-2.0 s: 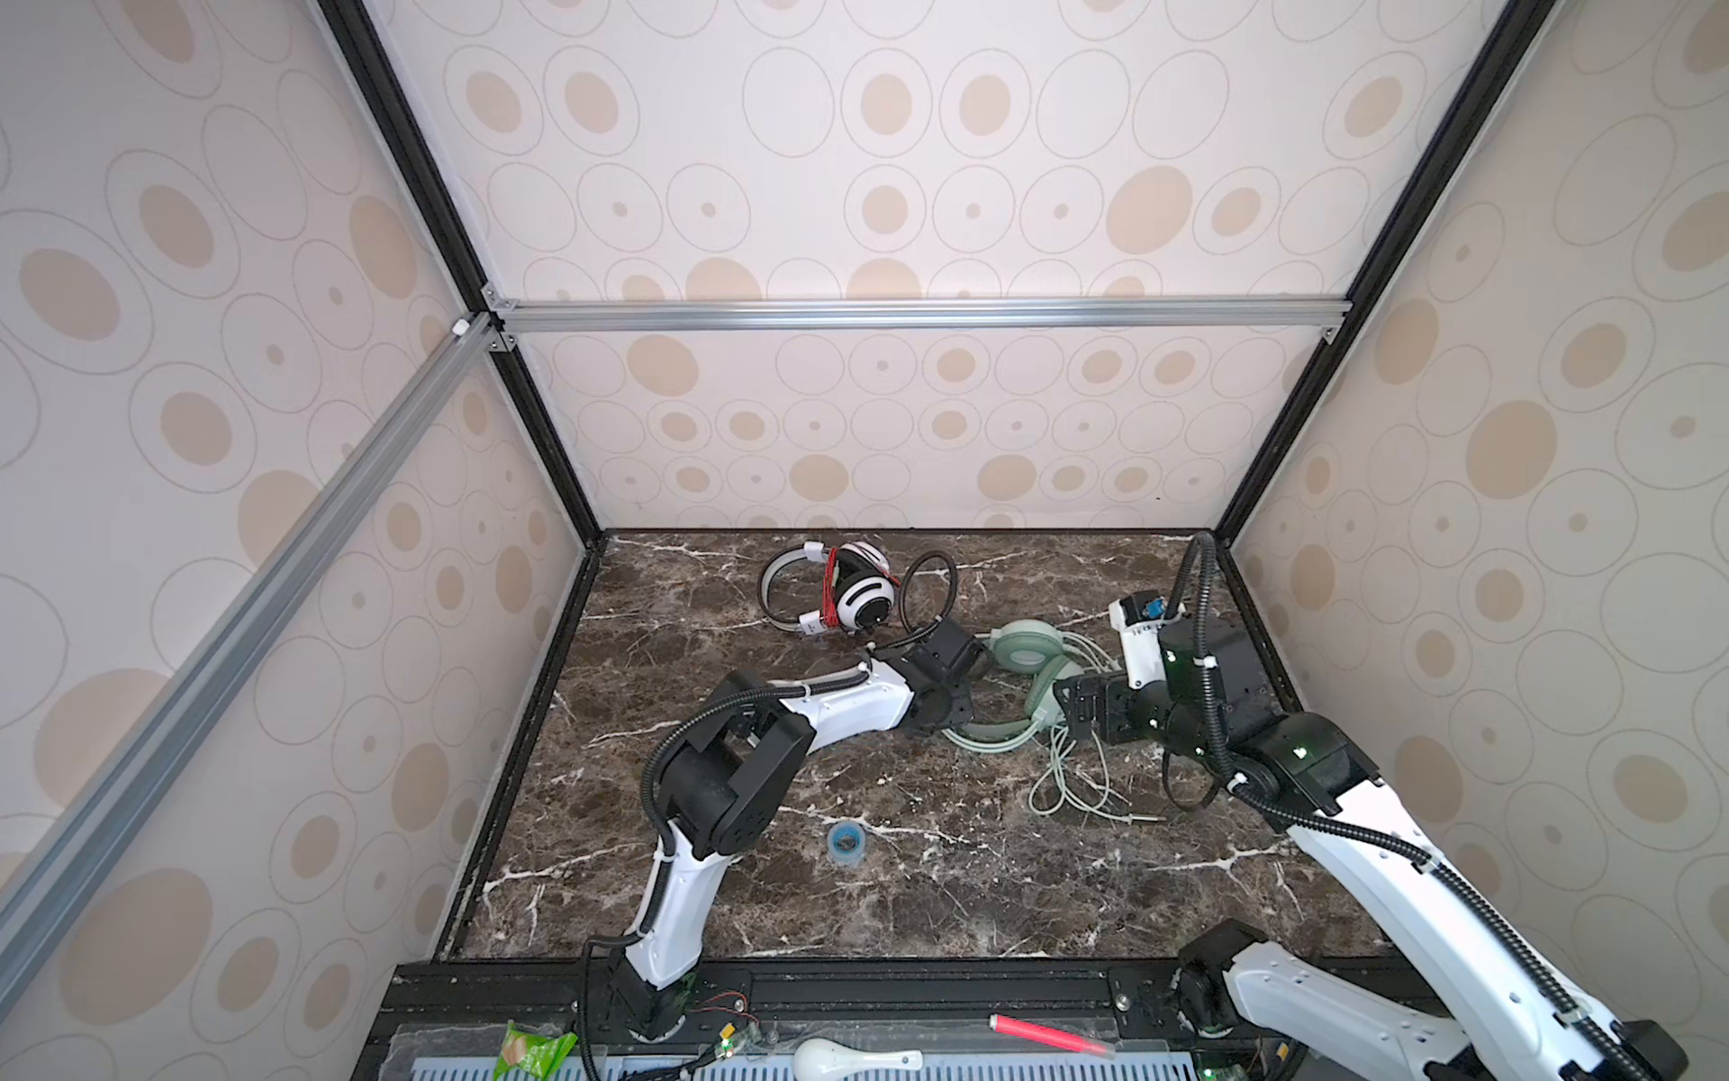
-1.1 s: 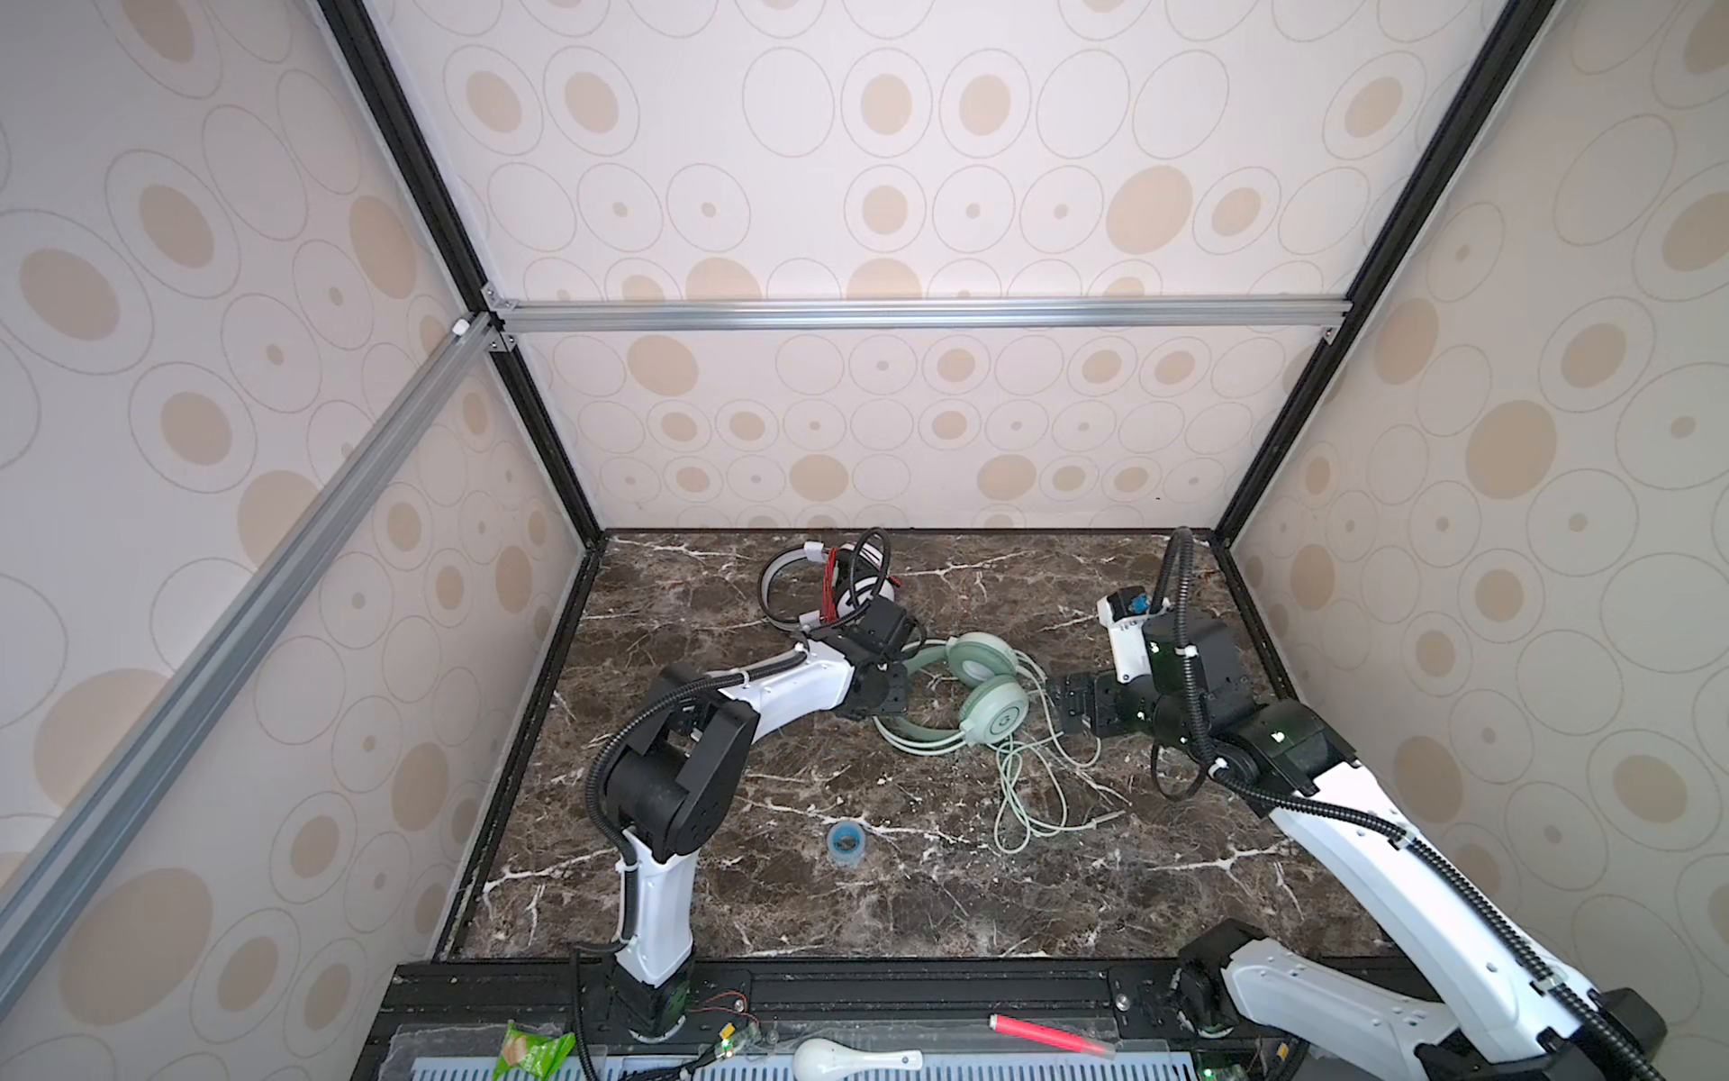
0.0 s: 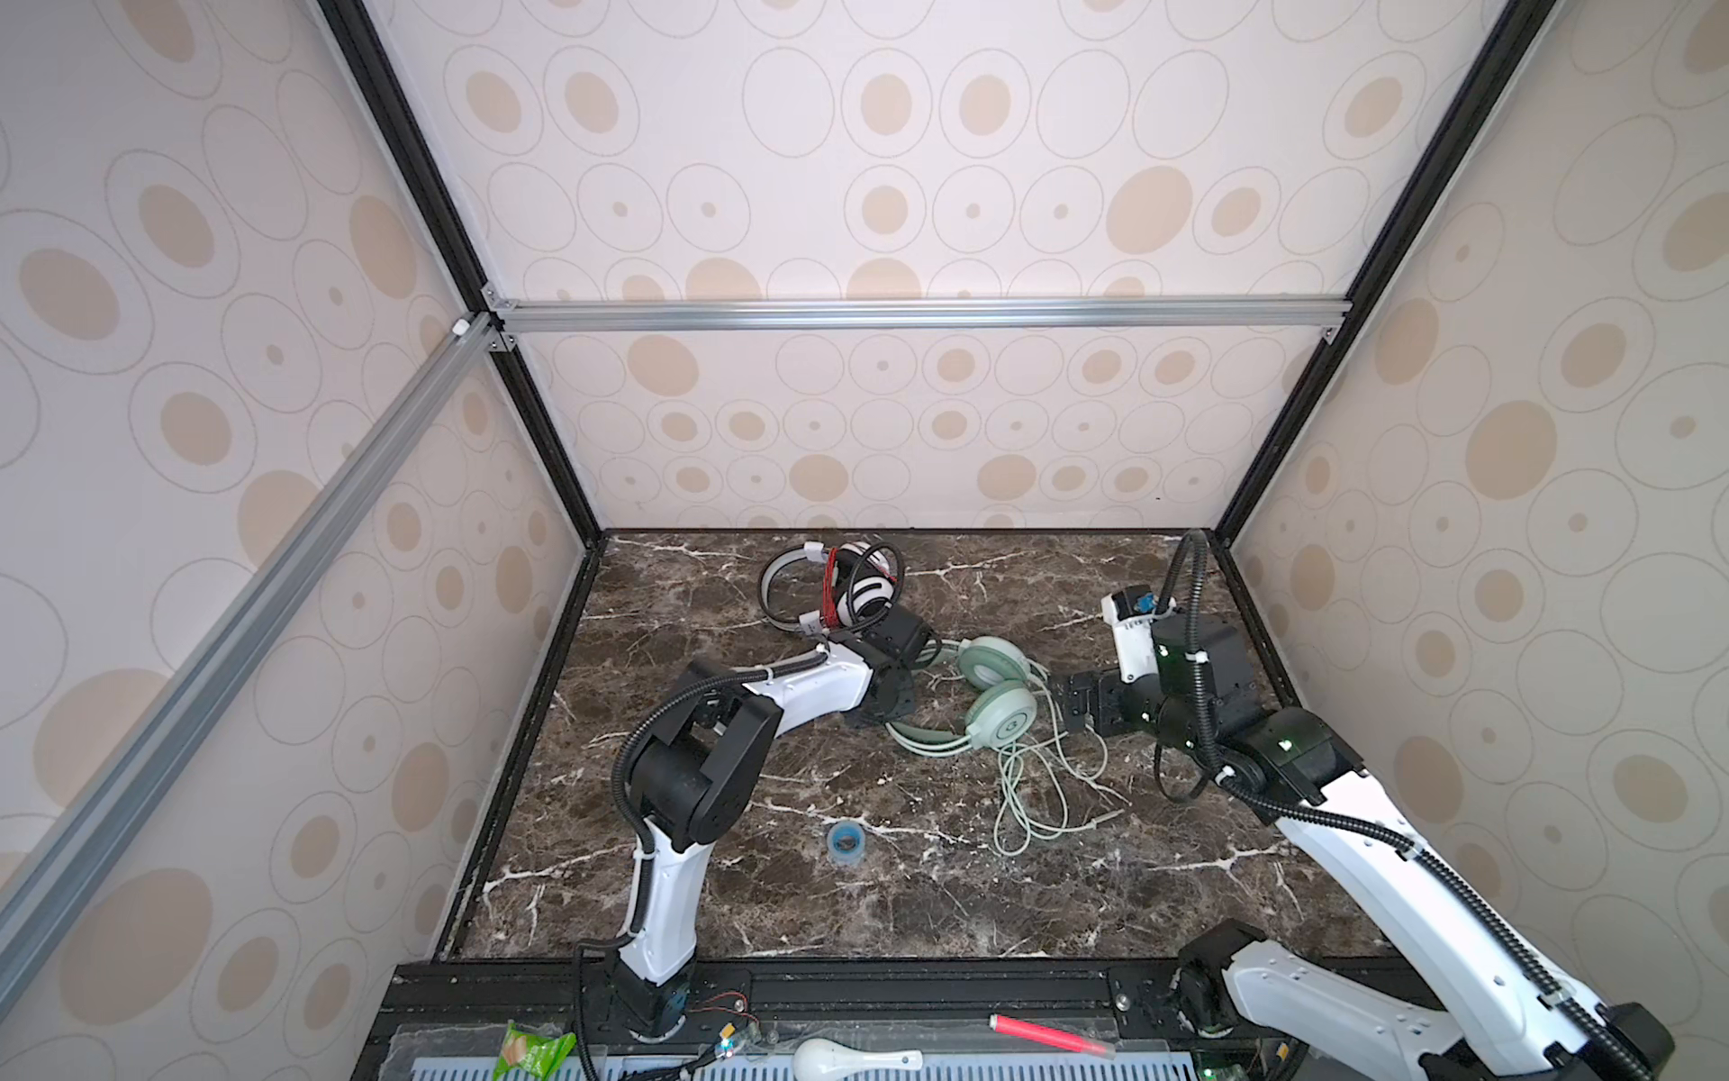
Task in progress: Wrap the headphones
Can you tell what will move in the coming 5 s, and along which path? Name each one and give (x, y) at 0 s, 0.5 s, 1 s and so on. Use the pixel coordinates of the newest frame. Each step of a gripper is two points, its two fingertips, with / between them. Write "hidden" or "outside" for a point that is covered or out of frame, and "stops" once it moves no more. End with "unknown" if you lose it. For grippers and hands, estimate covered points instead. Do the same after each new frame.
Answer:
mint green wired headphones: (964, 697) (947, 647) (922, 534) (917, 493) (929, 492) (935, 481) (931, 465) (920, 458) (903, 452) (883, 466) (867, 518)
robot's left gripper: (887, 710)/(892, 708) (877, 638)/(879, 637) (823, 516)/(825, 516) (820, 481)/(822, 481) (822, 469)/(823, 469) (820, 459)/(822, 459) (819, 456)/(820, 456) (808, 453)/(810, 453) (798, 445)/(800, 445) (772, 466)/(773, 465) (770, 511)/(772, 510)
robot's right gripper: (1053, 678)/(1122, 665) (1043, 676)/(1106, 658) (1030, 655)/(1071, 624) (1009, 680)/(1040, 640) (988, 670)/(1011, 640) (972, 657)/(993, 633) (957, 657)/(978, 638) (952, 671)/(973, 656) (948, 680)/(963, 672) (981, 691)/(982, 691) (1007, 712)/(1007, 712)

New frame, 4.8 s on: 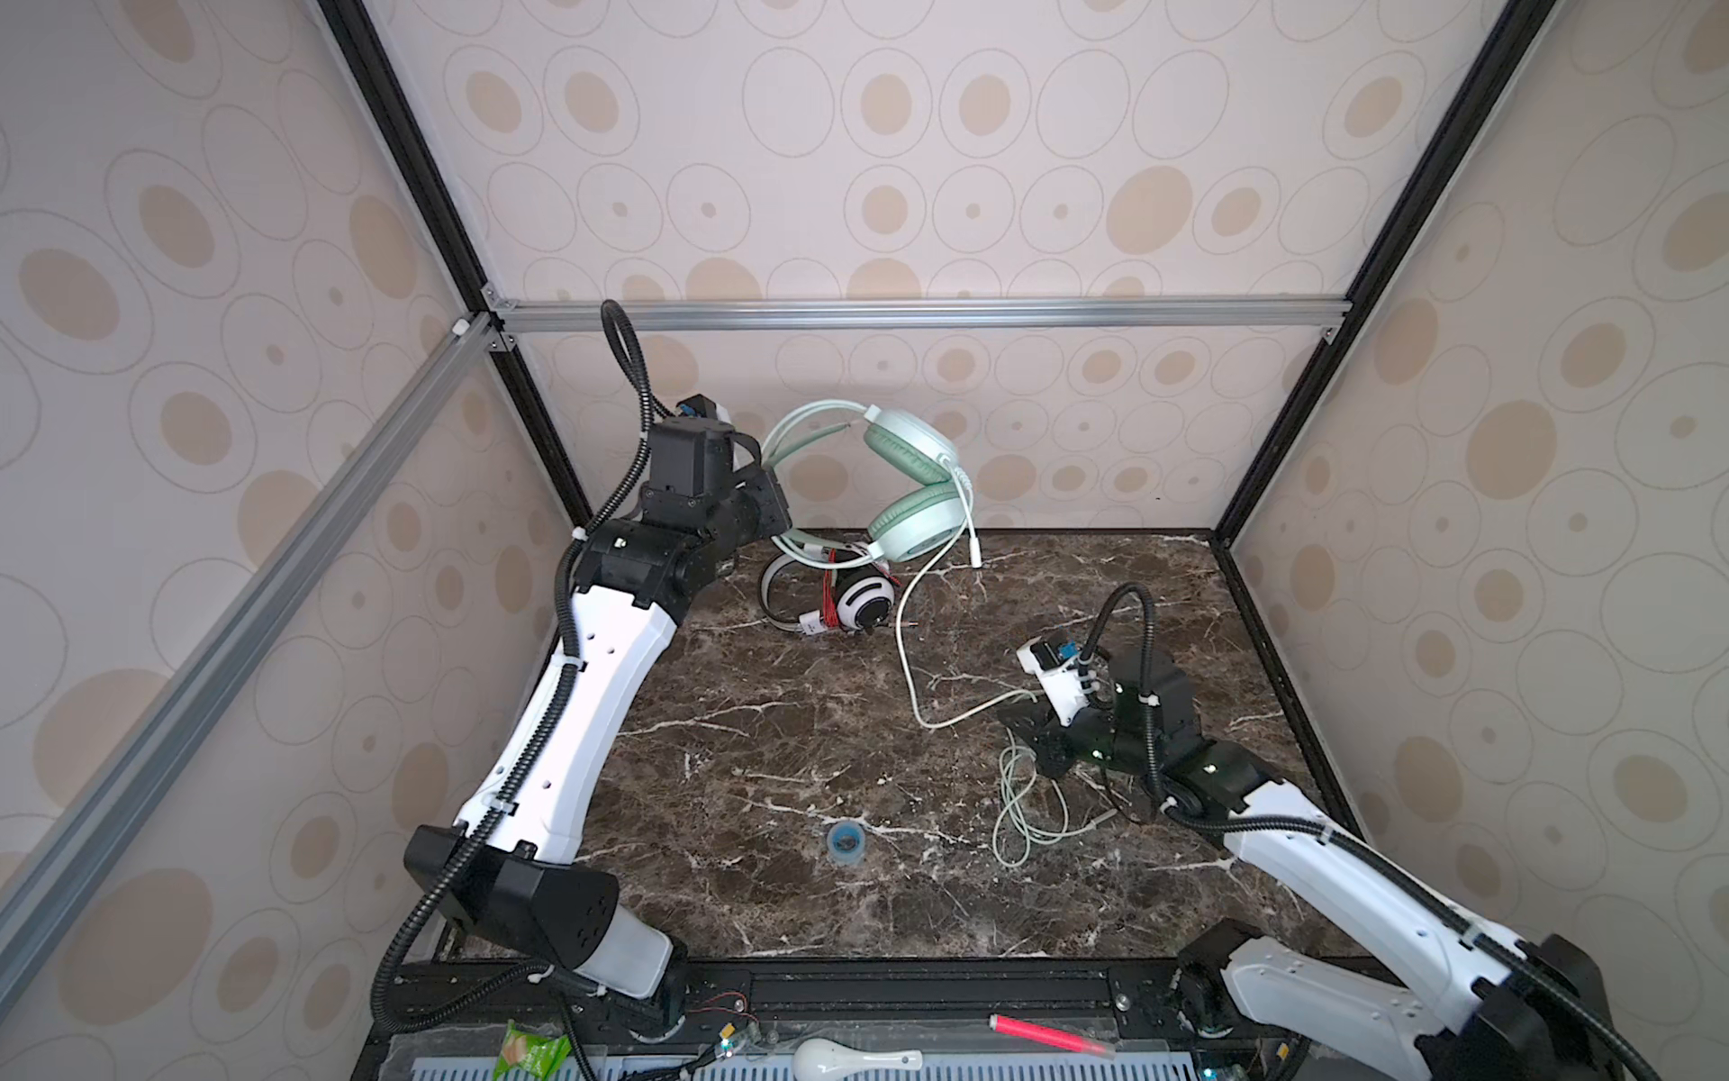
mint green wired headphones: (870, 486) (864, 554) (871, 627) (905, 684) (926, 695) (944, 648) (954, 606) (953, 567) (939, 521) (924, 473) (892, 455)
robot's left gripper: (770, 491)/(772, 491) (769, 544)/(770, 544) (788, 593)/(789, 593) (835, 636)/(836, 636) (854, 635)/(855, 635) (865, 578)/(866, 579) (876, 541)/(877, 542) (869, 511)/(870, 511) (852, 485)/(853, 485) (830, 467)/(831, 467) (791, 471)/(792, 470)
robot's right gripper: (1000, 713)/(1000, 713) (998, 670)/(999, 670) (954, 558)/(955, 557) (960, 527)/(960, 527) (981, 566)/(982, 566) (978, 600)/(990, 595) (947, 607)/(966, 596) (934, 614)/(955, 601) (929, 650)/(940, 645) (933, 672)/(933, 672) (927, 731)/(927, 730)

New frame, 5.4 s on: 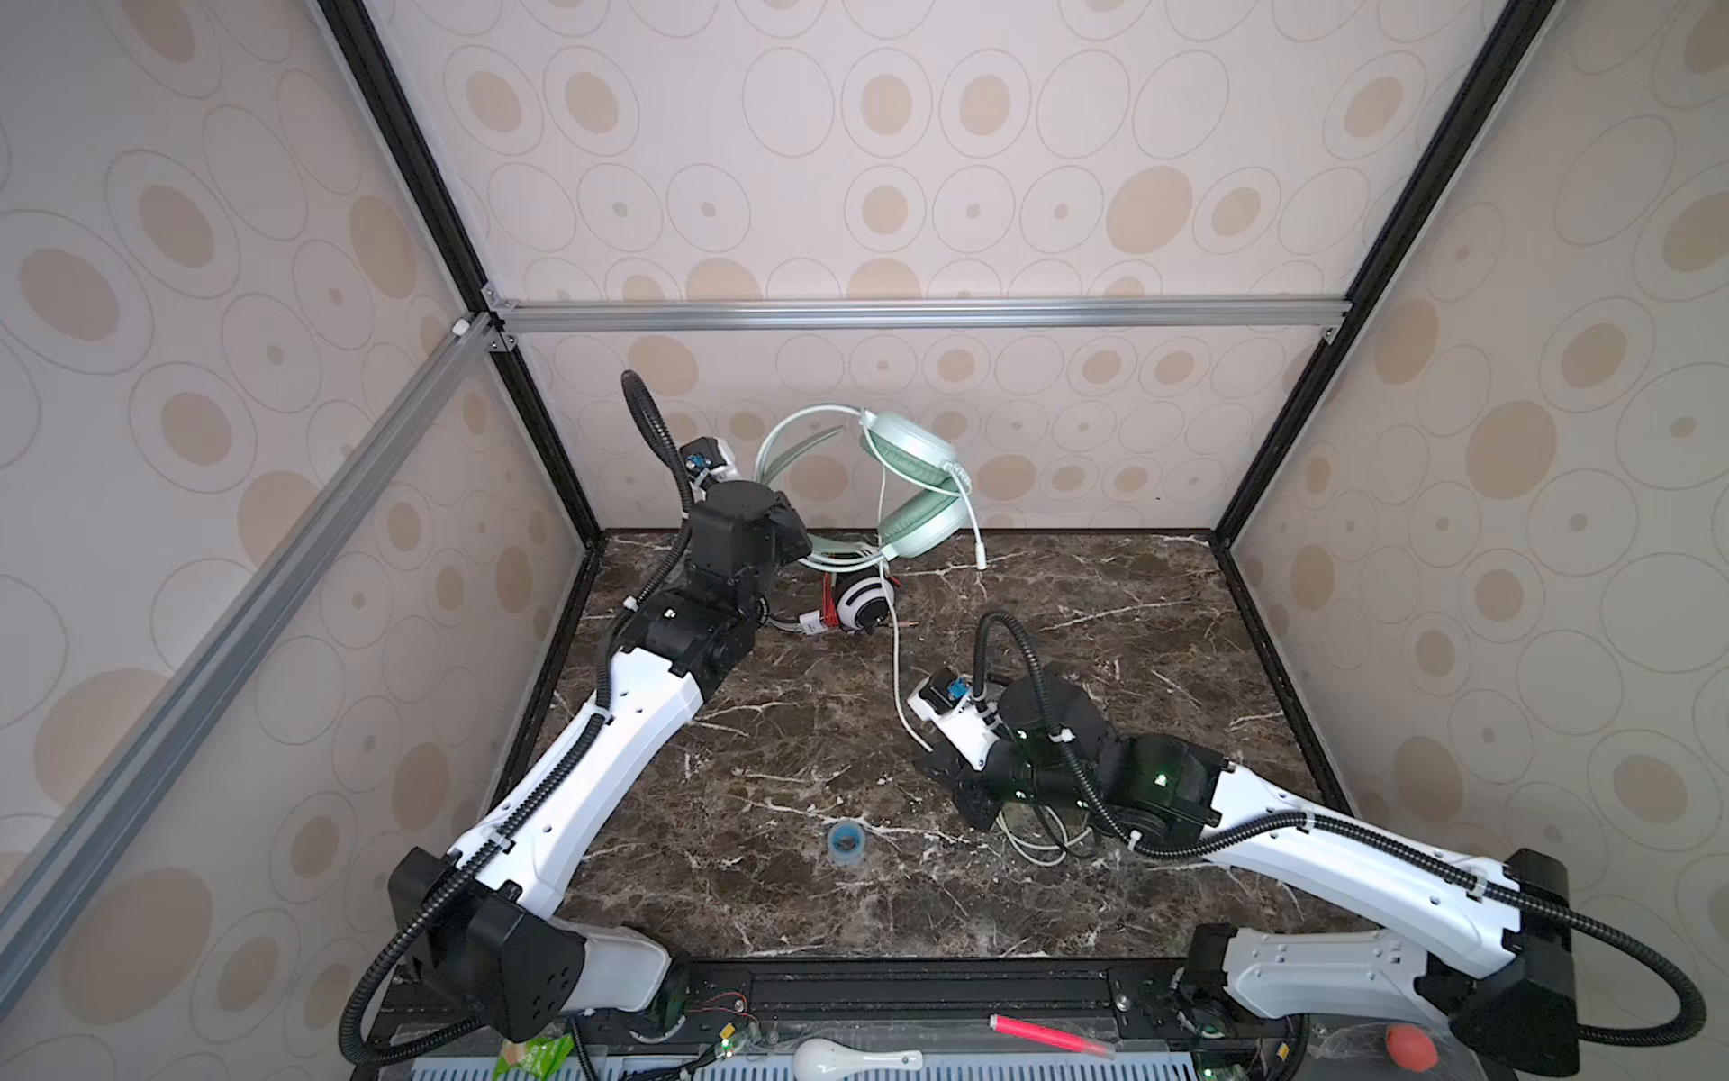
mint green wired headphones: (870, 492) (851, 581) (855, 646) (876, 681) (896, 695) (900, 697) (916, 670) (943, 627) (963, 578) (968, 525) (946, 481)
robot's left gripper: (768, 498)/(769, 497) (759, 567)/(761, 567) (770, 603)/(772, 603) (796, 627)/(798, 628) (821, 634)/(823, 634) (827, 631)/(828, 632) (835, 597)/(836, 598) (859, 556)/(860, 556) (870, 515)/(872, 516) (863, 467)/(865, 467) (850, 445)/(851, 445)
robot's right gripper: (918, 762)/(918, 761) (901, 739)/(902, 738) (910, 697)/(910, 696) (949, 635)/(949, 634) (971, 614)/(972, 613) (964, 611)/(967, 609) (966, 597)/(980, 589) (956, 611)/(971, 604) (944, 611)/(960, 604) (940, 643)/(953, 640) (945, 692)/(954, 692)

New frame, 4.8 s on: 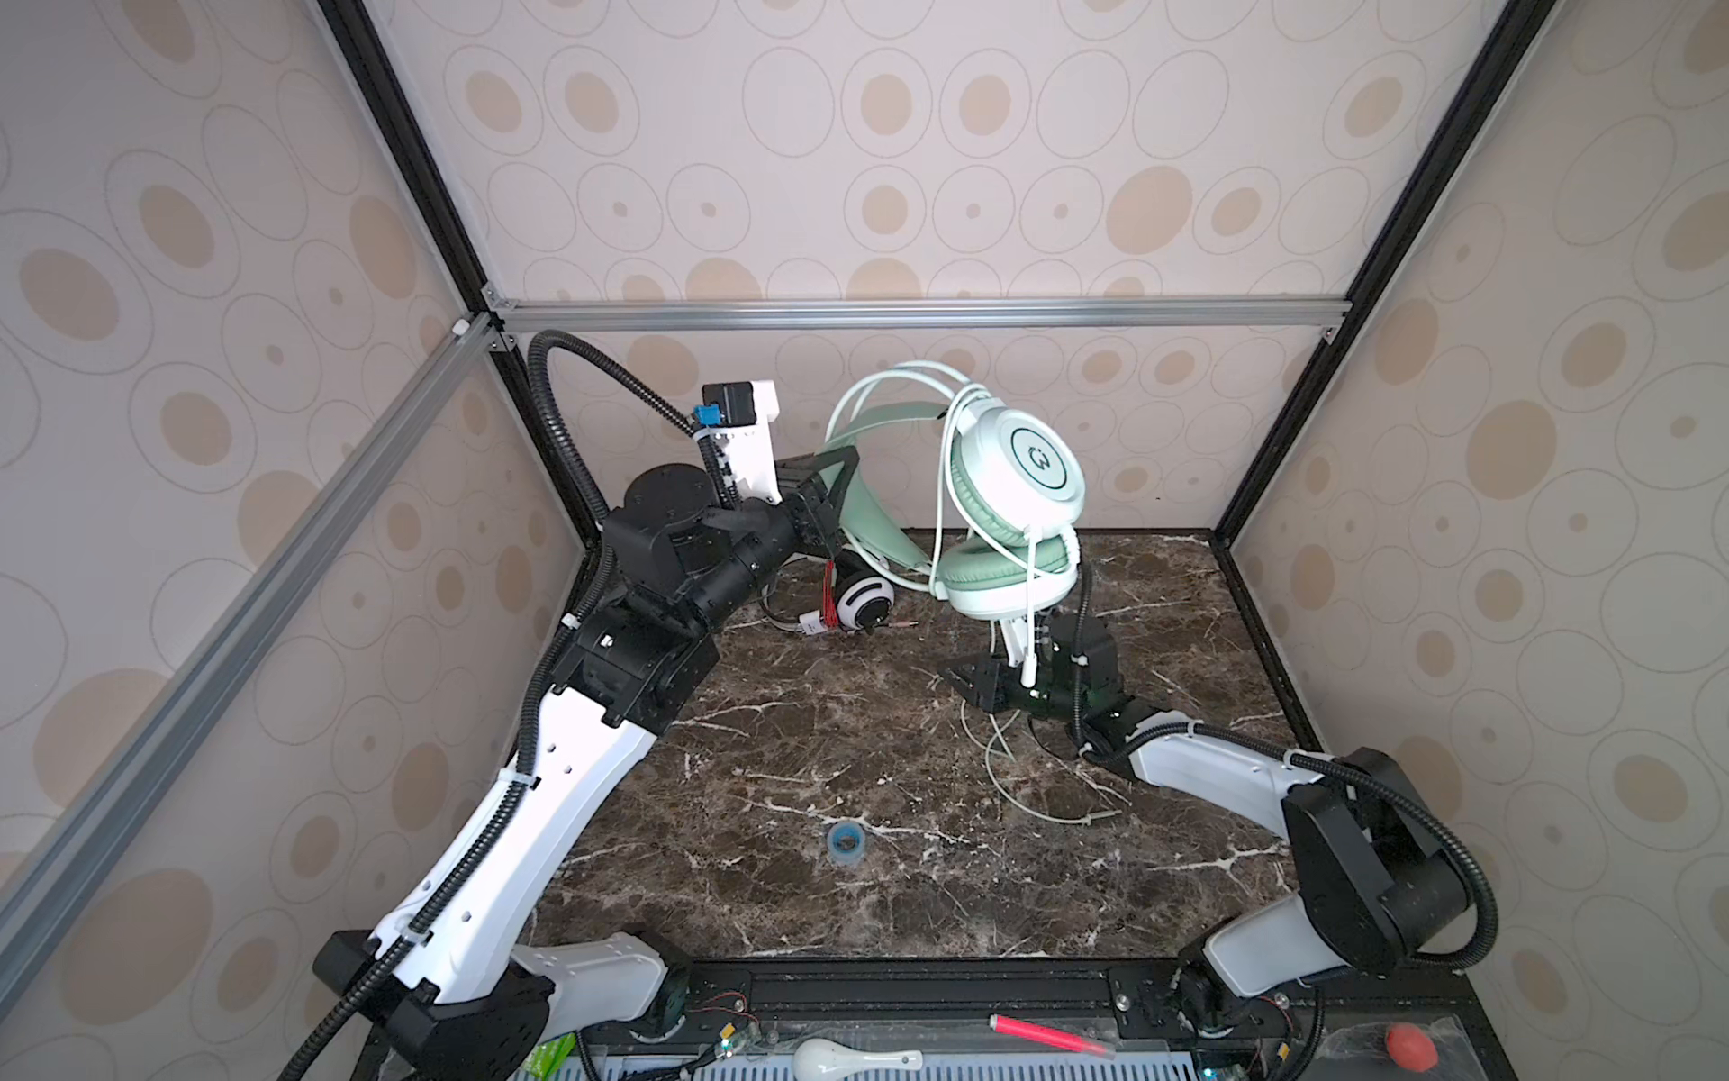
mint green wired headphones: (962, 495) (921, 461) (881, 427) (878, 466) (883, 484) (889, 478) (877, 510) (902, 597) (900, 643) (913, 662) (937, 643)
robot's left gripper: (853, 452)/(854, 452) (825, 434)/(826, 434) (772, 435)/(774, 434) (774, 473)/(776, 472) (783, 486)/(785, 485) (794, 491)/(795, 490) (766, 500)/(767, 499) (812, 564)/(814, 565) (824, 586)/(825, 587) (842, 594)/(843, 594) (859, 572)/(861, 573)
robot's right gripper: (940, 667)/(951, 665) (947, 700)/(947, 700) (946, 751)/(946, 751) (920, 778)/(920, 778) (909, 784)/(909, 784) (908, 787)/(908, 787) (899, 775)/(899, 775) (931, 679)/(931, 679) (992, 609)/(992, 609) (1010, 575)/(1011, 575) (1008, 594)/(1015, 591)

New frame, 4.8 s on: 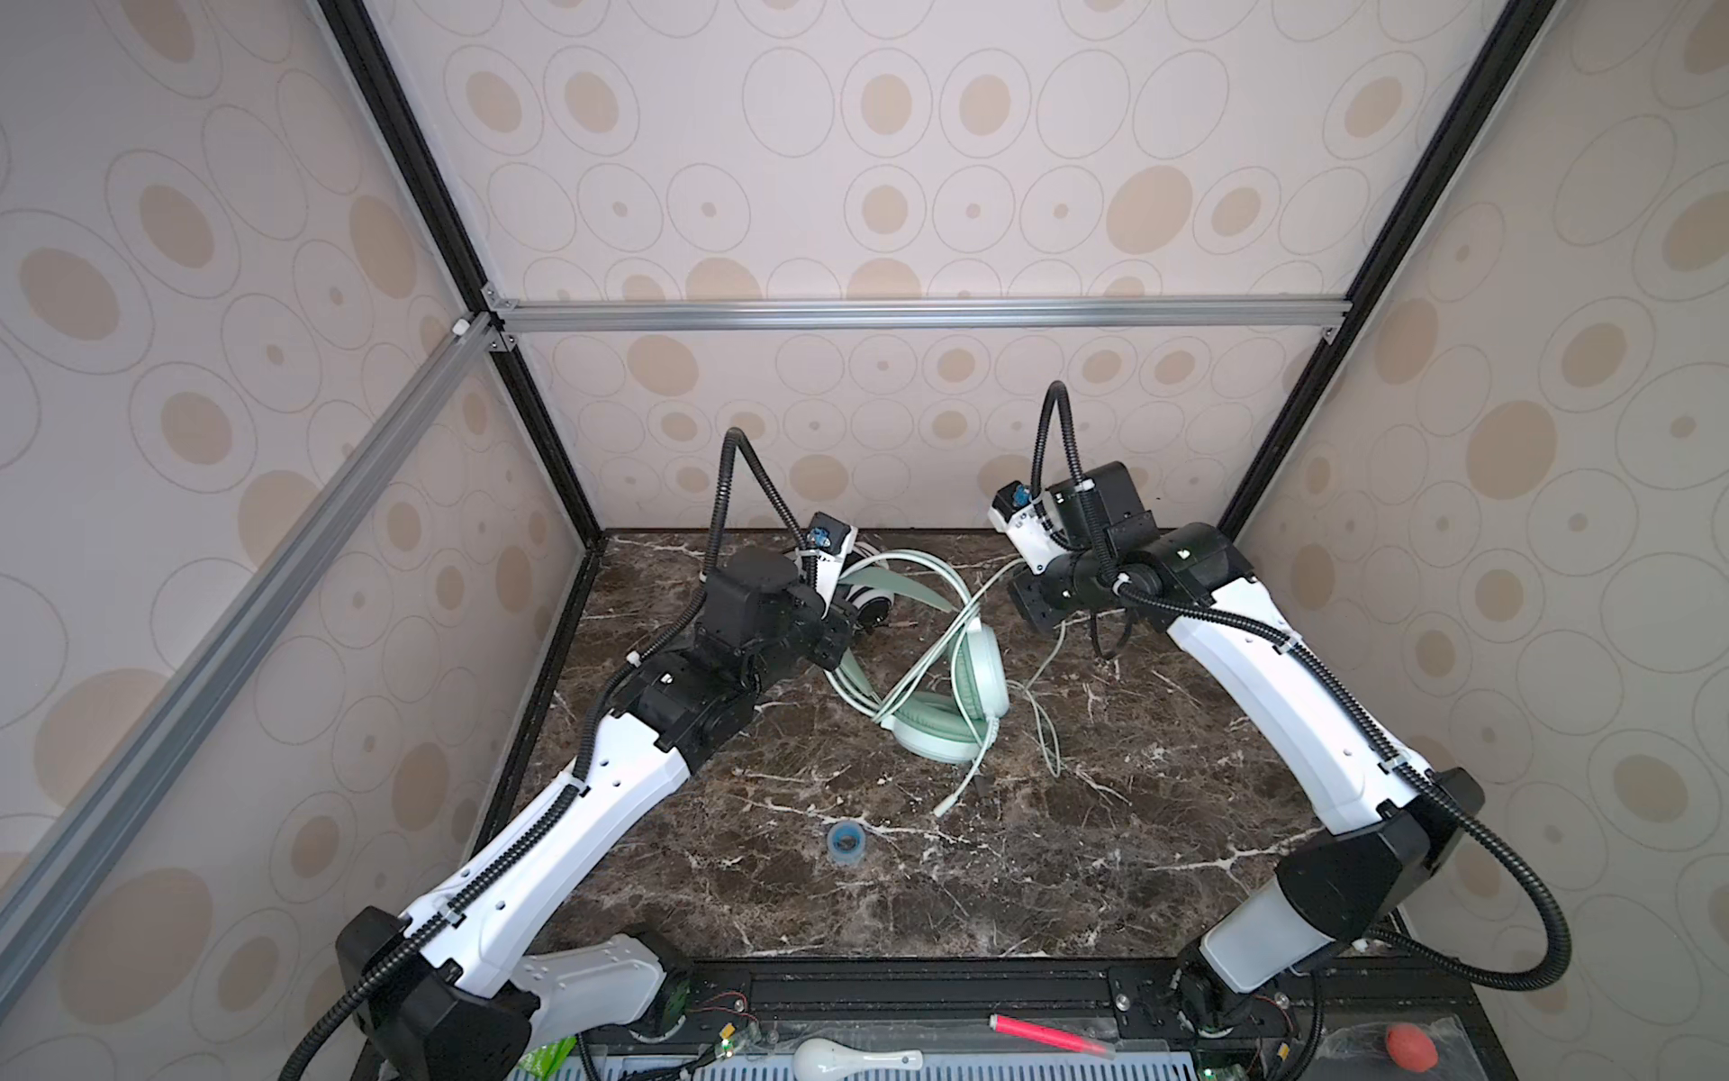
mint green wired headphones: (921, 665) (962, 611) (985, 567) (1008, 522) (1009, 475) (969, 415) (944, 416) (927, 457) (921, 525) (921, 591) (923, 615)
robot's left gripper: (850, 585)/(852, 586) (873, 525)/(875, 526) (904, 470)/(906, 471) (904, 437)/(906, 438) (888, 404)/(890, 404) (846, 388)/(847, 387) (833, 414)/(835, 413) (813, 435)/(815, 434) (804, 508)/(805, 507) (828, 538)/(830, 538) (830, 551)/(832, 551)
robot's right gripper: (1011, 590)/(1015, 588) (1004, 581)/(1010, 577) (980, 578)/(987, 575) (965, 607)/(970, 604) (960, 620)/(964, 619) (950, 649)/(950, 649) (930, 700)/(930, 700) (904, 712)/(904, 711) (926, 694)/(926, 694) (981, 676)/(981, 676) (999, 638)/(1000, 638)

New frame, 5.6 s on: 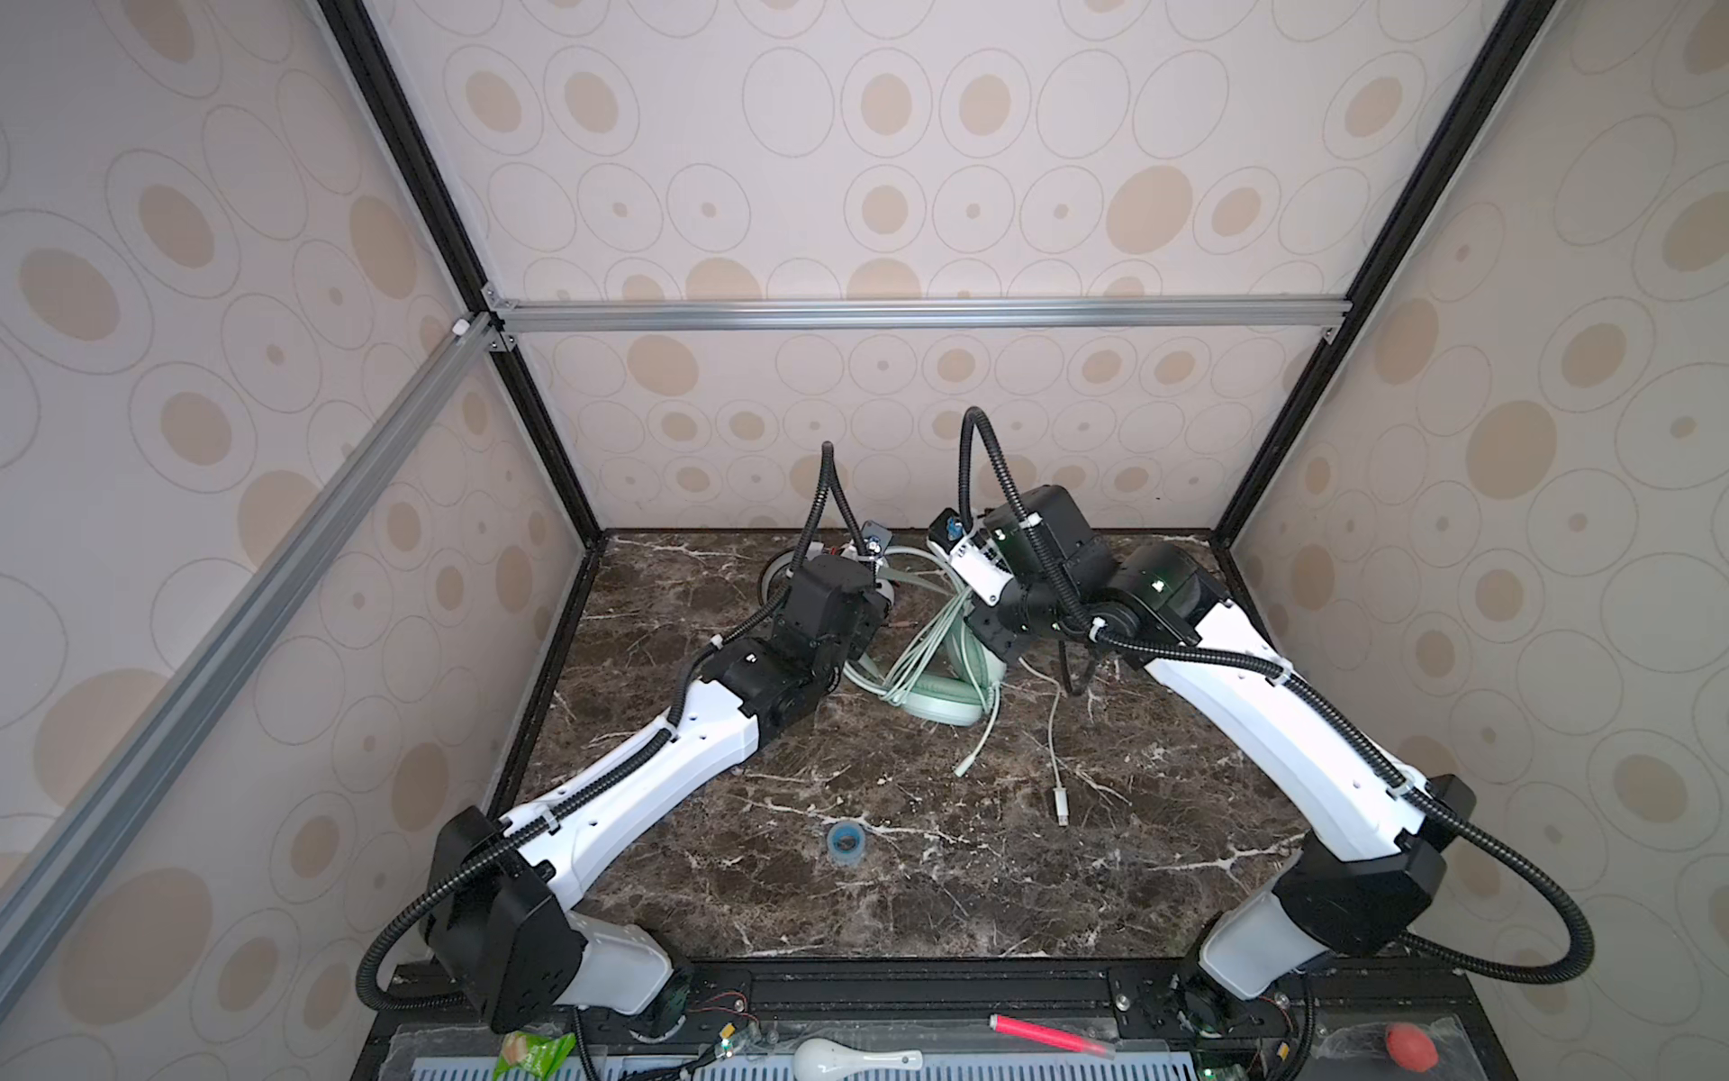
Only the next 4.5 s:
mint green wired headphones: (924, 643) (924, 640) (918, 651) (922, 663) (924, 678) (927, 703) (940, 692) (965, 640) (983, 608) (997, 586)
robot's left gripper: (844, 579)/(845, 579) (840, 586)/(842, 587) (841, 598)/(842, 598) (844, 596)/(845, 597) (852, 609)/(853, 610) (862, 627)/(864, 628) (874, 606)/(876, 606) (886, 554)/(887, 554) (897, 514)/(899, 515) (903, 496)/(905, 496)
robot's right gripper: (980, 600)/(980, 600) (951, 613)/(952, 612) (937, 631)/(938, 631) (981, 613)/(981, 613) (1009, 602)/(1013, 599) (1027, 588)/(1033, 584) (1044, 587)/(1052, 585) (1038, 628)/(1071, 613) (1020, 666)/(1044, 645) (1012, 678)/(1034, 657)

